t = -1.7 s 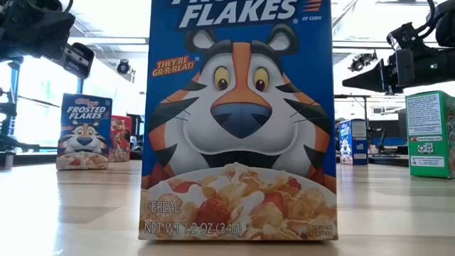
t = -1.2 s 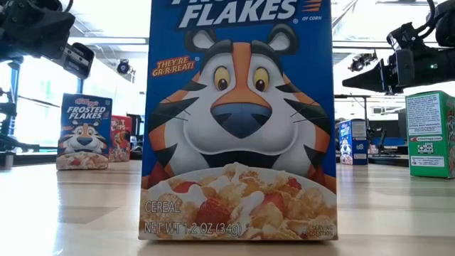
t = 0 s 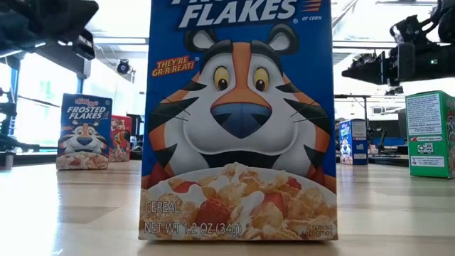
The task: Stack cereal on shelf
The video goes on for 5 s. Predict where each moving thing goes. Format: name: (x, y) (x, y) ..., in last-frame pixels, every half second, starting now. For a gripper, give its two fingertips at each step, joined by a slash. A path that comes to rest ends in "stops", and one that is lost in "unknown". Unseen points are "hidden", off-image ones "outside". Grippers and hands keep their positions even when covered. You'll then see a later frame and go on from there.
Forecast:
robot's left gripper: (96, 3)/(96, 3) outside (108, 13)/(108, 13) (122, 36)/(122, 36) (125, 47)/(124, 46) (126, 58)/(125, 58) (126, 59)/(125, 59) stops
robot's right gripper: (342, 73)/(342, 73) (347, 44)/(347, 44) (330, 37)/(330, 37) (286, 38)/(286, 39) (287, 45)/(290, 65) (295, 86)/(301, 97) (305, 105)/(311, 113) (303, 102)/(306, 110) (273, 42)/(275, 53) (273, 37)/(273, 41) (283, 69)/(283, 70)

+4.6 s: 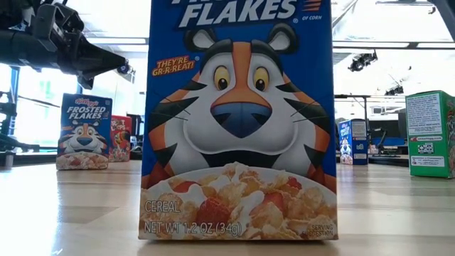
robot's left gripper: (126, 62)/(125, 62) (126, 63)/(126, 62) (126, 63)/(126, 62) (126, 62)/(126, 61) (126, 62)/(126, 62) (126, 62)/(126, 62) (126, 62)/(126, 62) (125, 61)/(125, 60) (125, 57)/(124, 57) (126, 50)/(125, 49) (126, 51)/(126, 50)
robot's right gripper: (277, 45)/(277, 48) (283, 72)/(283, 73) (281, 76)/(280, 77) (280, 76)/(280, 77) (280, 82)/(281, 83) (280, 76)/(281, 77) (284, 51)/(286, 52) (301, 58)/(302, 60) (290, 68)/(291, 70) (287, 89)/(288, 89) (288, 87)/(289, 87)

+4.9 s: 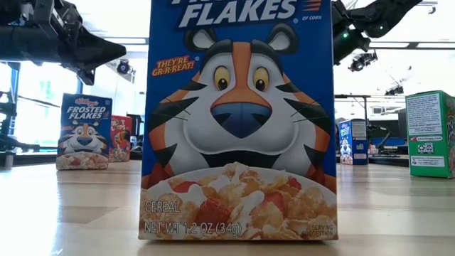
blue Frosted Flakes box: (84, 132) (84, 132) (84, 132) (84, 132) (84, 132) (84, 132) (84, 132) (89, 132) (86, 142) (83, 152) (81, 157)
robot's left gripper: (126, 51)/(126, 50) (126, 50)/(126, 50) (127, 24)/(127, 24) (146, 42)/(145, 35) (99, 73)/(97, 65) (72, 89)/(71, 84) (77, 93)/(78, 91) (78, 104)/(77, 101) (83, 102)/(81, 98) (64, 116)/(55, 111) (135, 77)/(135, 76)
robot's right gripper: (287, 86)/(288, 87) (287, 85)/(288, 85) (289, 60)/(289, 60) (295, 33)/(296, 35) (295, 39)/(296, 45) (295, 41)/(296, 47) (295, 41)/(296, 47) (295, 40)/(295, 47) (295, 40)/(296, 47) (297, 49)/(296, 54) (271, 41)/(268, 49)

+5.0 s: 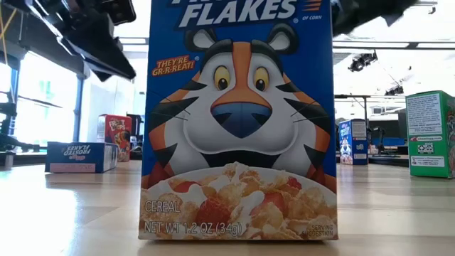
blue Frosted Flakes box: (81, 157) (81, 157) (81, 157) (81, 157) (81, 157) (81, 157) (82, 157) (94, 157) (105, 156) (106, 146) (111, 129)
robot's left gripper: (135, 77)/(135, 76) (126, 87)/(125, 85) (44, 114)/(43, 114) (39, 119)/(39, 118) (37, 122)/(37, 122) (28, 138)/(27, 137) (45, 153)/(45, 153) (67, 159)/(67, 159) (78, 155)/(78, 155) (87, 135)/(87, 135) (101, 99)/(101, 99)
robot's right gripper: (271, 41)/(268, 49) (233, 40)/(230, 50) (192, 40)/(192, 42) (154, 96)/(154, 97) (180, 112)/(181, 112) (203, 114)/(203, 114) (157, 106)/(157, 106) (135, 142)/(135, 142) (134, 152)/(134, 152) (136, 126)/(136, 126) (141, 114)/(141, 114)

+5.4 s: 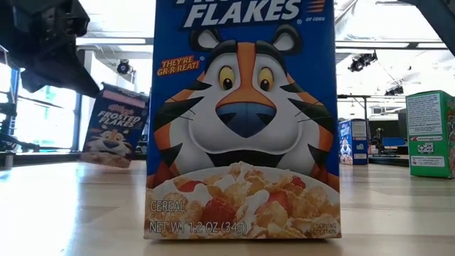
blue Frosted Flakes box: (116, 127) (119, 125) (121, 122) (133, 129) (141, 130) (150, 132) (150, 132) (150, 132) (150, 132) (150, 131) hidden
robot's left gripper: (104, 94)/(104, 94) (110, 98)/(110, 97) (114, 83)/(115, 82) (113, 103)/(114, 103) (115, 101)/(116, 99) (114, 87)/(115, 85) (112, 93)/(112, 93) stops
robot's right gripper: (146, 103)/(146, 103) (150, 106)/(150, 106) (156, 95)/(156, 95) (157, 96)/(157, 96) (167, 90)/(172, 97) (173, 68)/(177, 78) (156, 60)/(161, 75) (141, 80)/(149, 92) (142, 98)/(149, 106) (151, 105)/(156, 111) (155, 78)/(158, 86)

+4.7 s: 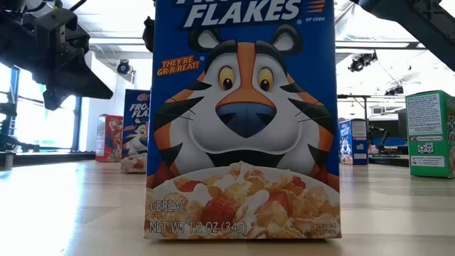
robot's right gripper: (152, 105)/(156, 111) (161, 40)/(162, 50) (222, 21)/(222, 27) (240, 68)/(241, 71) (243, 74)/(243, 76) (241, 67)/(242, 68) (252, 47)/(252, 49) (247, 82)/(247, 82) (246, 97)/(246, 97) (245, 104)/(245, 104) (247, 104)/(247, 104)

